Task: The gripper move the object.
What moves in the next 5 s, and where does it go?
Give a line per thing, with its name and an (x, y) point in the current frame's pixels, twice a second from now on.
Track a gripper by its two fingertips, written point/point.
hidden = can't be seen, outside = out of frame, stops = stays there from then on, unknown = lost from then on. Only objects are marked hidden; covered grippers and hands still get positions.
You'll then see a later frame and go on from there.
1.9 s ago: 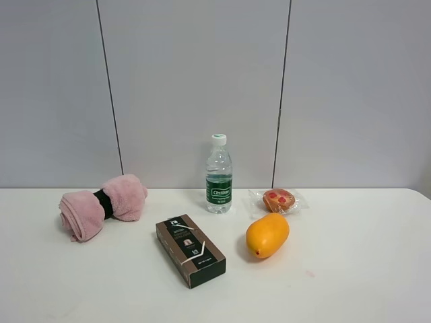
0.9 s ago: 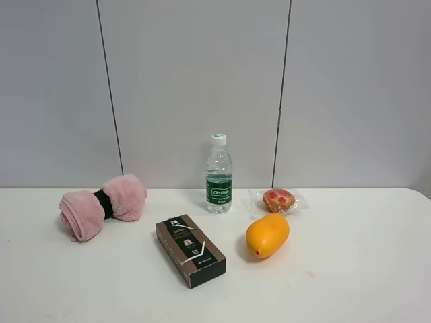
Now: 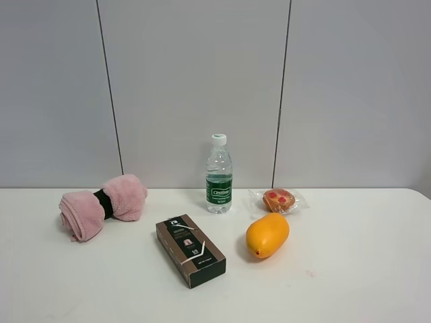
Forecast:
orange papaya: (267, 235) (267, 235) (267, 235) (267, 235) (267, 235) (267, 235) (267, 235) (267, 235) (267, 235) (267, 235) (261, 228)
black robot gripper: outside outside outside (111, 123)/(157, 133) (209, 149)/(251, 164) (226, 204)/(269, 219) (243, 207)/(290, 221) (244, 219)/(290, 231) (246, 222)/(290, 235) (245, 233)/(287, 248) (243, 225)/(281, 241)

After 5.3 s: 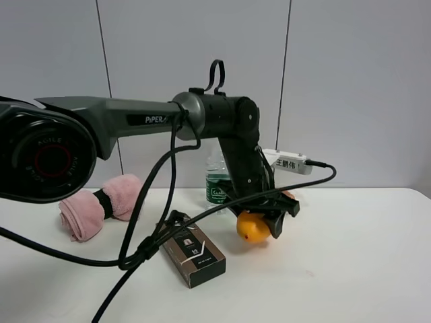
orange papaya: (257, 223) (219, 156) (164, 111) (122, 141) (132, 199) (118, 220) (104, 241) (91, 243) (83, 256) (84, 265) (84, 272)
black robot gripper: (242, 219)/(277, 236) (203, 151)/(239, 169) (148, 108)/(184, 124) (117, 146)/(138, 163) (122, 208)/(138, 230) (111, 226)/(128, 247) (99, 244)/(119, 265) (84, 246)/(103, 268) (74, 259)/(93, 281) (71, 267)/(91, 291) (72, 267)/(93, 297)

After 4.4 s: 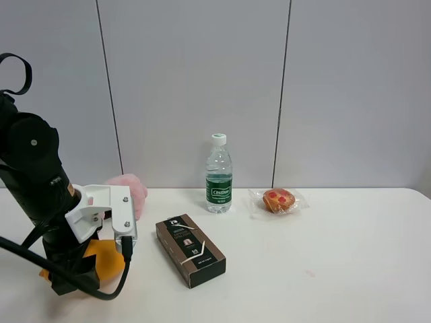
orange papaya: (84, 264) (84, 271) (84, 275) stops
black robot gripper: (71, 267)/(90, 291) (72, 267)/(92, 296) (75, 257)/(98, 285) outside outside outside outside outside outside outside outside

